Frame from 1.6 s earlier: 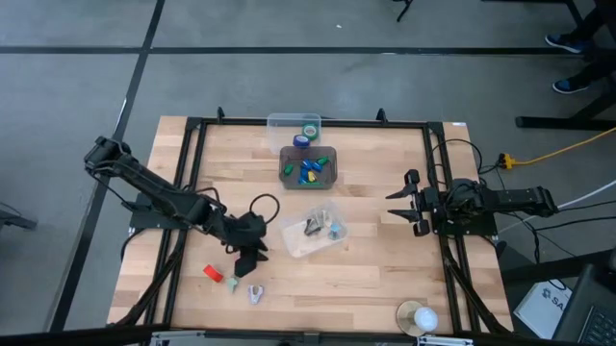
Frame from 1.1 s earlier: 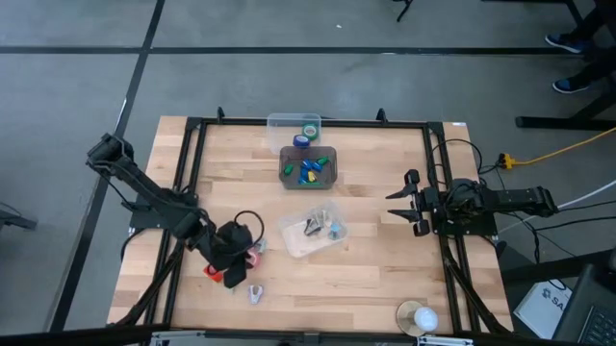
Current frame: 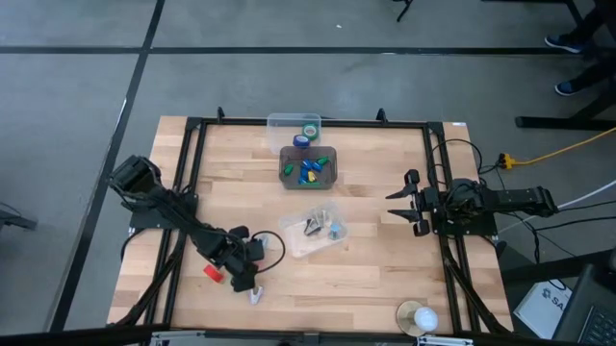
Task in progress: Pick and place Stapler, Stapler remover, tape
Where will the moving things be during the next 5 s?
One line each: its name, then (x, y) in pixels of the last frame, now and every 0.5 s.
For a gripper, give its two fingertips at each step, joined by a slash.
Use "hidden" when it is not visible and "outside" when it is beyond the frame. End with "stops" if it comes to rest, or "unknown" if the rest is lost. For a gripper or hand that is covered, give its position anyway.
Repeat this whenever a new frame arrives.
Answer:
pink tape roll: hidden hidden hidden (283, 218) (294, 188) (296, 167) (305, 153) (307, 135) (301, 124) (288, 125) (291, 129)
robot's left gripper: (256, 260)/(256, 265) (264, 270)/(264, 272) (279, 259)/(278, 261) (288, 226)/(288, 229) (298, 194)/(298, 197) (300, 173)/(301, 175) (308, 156)/(308, 159) (317, 141)/(318, 144) (304, 121)/(305, 123) (291, 125)/(293, 127) (288, 123)/(294, 127)

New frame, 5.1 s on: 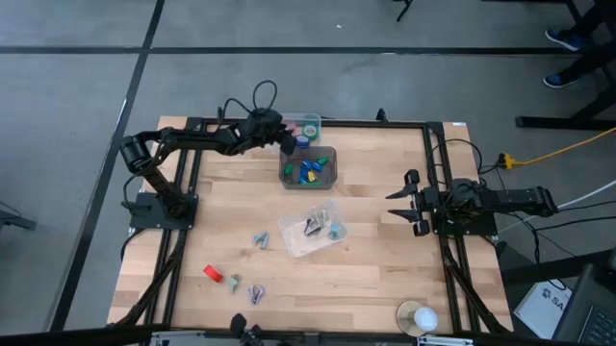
robot's left gripper: (288, 125)/(294, 130) (287, 127)/(292, 132) (292, 151)/(295, 158) (277, 201)/(277, 209) (253, 244)/(255, 251) (227, 278)/(228, 285) (215, 277)/(212, 286) (223, 274)/(221, 283) (224, 268)/(221, 282) (220, 270)/(214, 285) (223, 265)/(217, 279)

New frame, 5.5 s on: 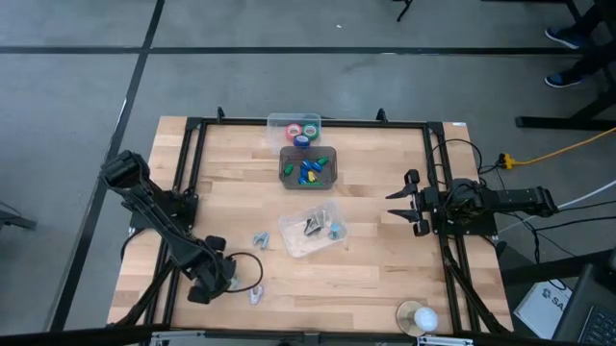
red tape roll: hidden hidden hidden hidden hidden (274, 140) (284, 120) (286, 122) (289, 123) (291, 124) (295, 124)
robot's left gripper: (217, 270)/(213, 283) (220, 271)/(219, 277) (234, 235)/(235, 240) (244, 186)/(246, 191) (248, 160)/(251, 164) (277, 137)/(281, 141) (286, 117)/(290, 120) (292, 117)/(296, 119) (293, 117)/(298, 120) (291, 115)/(300, 120) (296, 119)/(305, 126)

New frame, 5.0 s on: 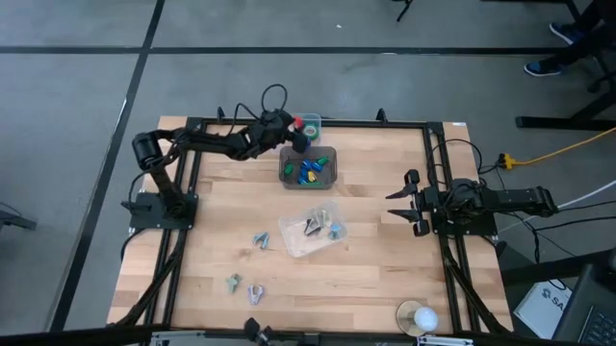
robot's left gripper: (296, 119)/(305, 126) (299, 130)/(306, 139) (304, 175)/(307, 187) (289, 214)/(292, 226) (281, 229)/(285, 240) (266, 234)/(271, 244) (256, 239)/(263, 248) (248, 232)/(257, 239) (253, 232)/(262, 239) (255, 235)/(261, 239) (255, 237)/(259, 240)

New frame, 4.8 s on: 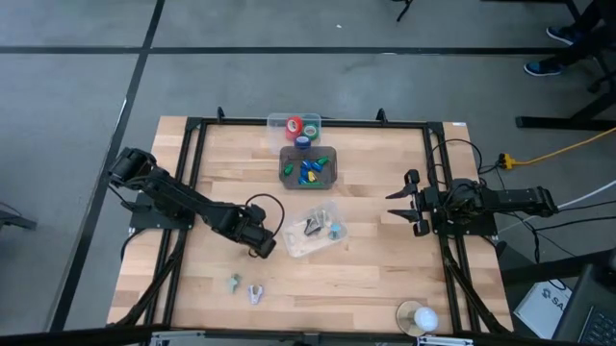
robot's left gripper: (255, 236)/(260, 239) (256, 237)/(259, 239) (257, 237)/(259, 238) (270, 248)/(270, 249) (275, 249)/(275, 249) (299, 256)/(299, 256) (313, 228)/(313, 228) (311, 219)/(311, 219) (311, 214)/(312, 217) (314, 211)/(314, 214) (315, 218)/(315, 221)

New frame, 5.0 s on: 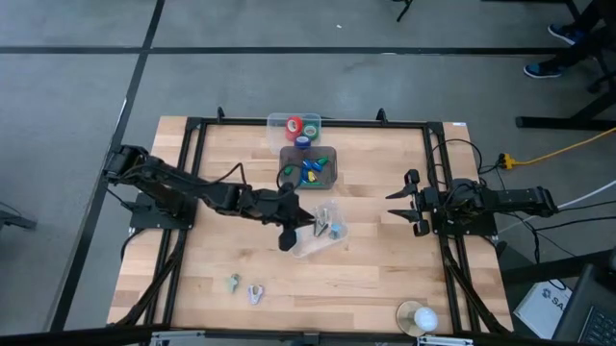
green staple remover: (232, 283) (232, 283) (232, 283) hidden hidden hidden hidden hidden hidden hidden (292, 250)
robot's left gripper: (315, 218)/(315, 221) (309, 242)/(308, 246) (272, 279)/(273, 282) (243, 294)/(244, 296) (225, 289)/(228, 292) (223, 285)/(229, 290) (235, 268)/(242, 273) (239, 258)/(243, 260) (254, 245)/(256, 247) (273, 236)/(274, 238) (284, 258)/(284, 260)

